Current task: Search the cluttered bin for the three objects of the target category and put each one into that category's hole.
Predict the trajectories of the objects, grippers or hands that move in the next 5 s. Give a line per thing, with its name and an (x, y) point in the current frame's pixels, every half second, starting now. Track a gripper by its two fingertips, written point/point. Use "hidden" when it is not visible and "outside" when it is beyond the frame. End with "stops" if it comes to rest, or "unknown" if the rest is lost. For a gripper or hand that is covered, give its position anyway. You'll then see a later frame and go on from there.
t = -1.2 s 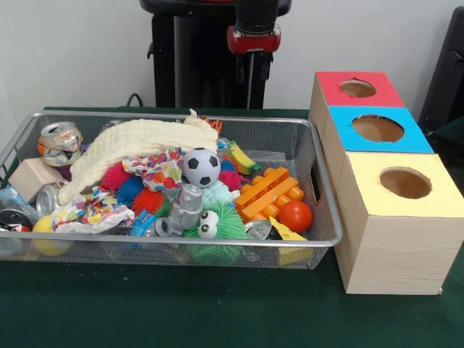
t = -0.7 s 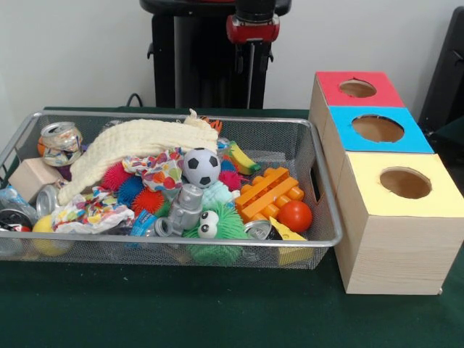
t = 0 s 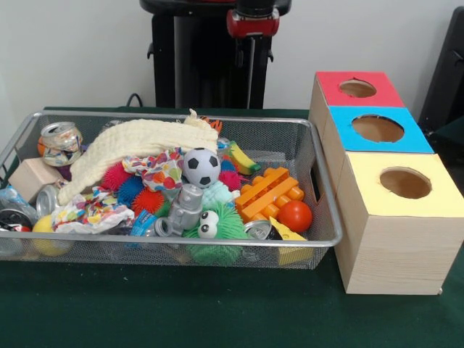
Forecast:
gripper: (258, 63)/(241, 65) (256, 69)/(239, 71) (253, 82)/(236, 83) (245, 96)/(227, 98) (238, 106)/(220, 108) (234, 113)/(216, 115) (234, 113)/(217, 115) (230, 112)/(213, 115) (225, 110)/(207, 113) (226, 109)/(209, 112) (229, 108)/(212, 110)

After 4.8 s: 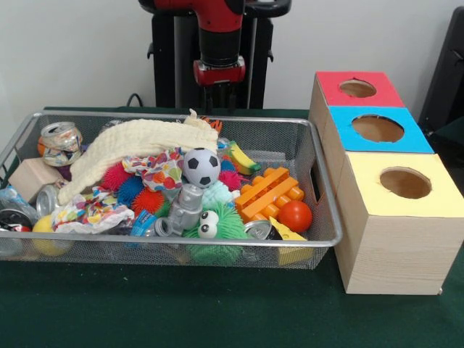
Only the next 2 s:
gripper: (228, 108)/(211, 111) (227, 107)/(209, 110) (214, 106)/(196, 109) (202, 113)/(185, 116) (203, 112)/(185, 116)

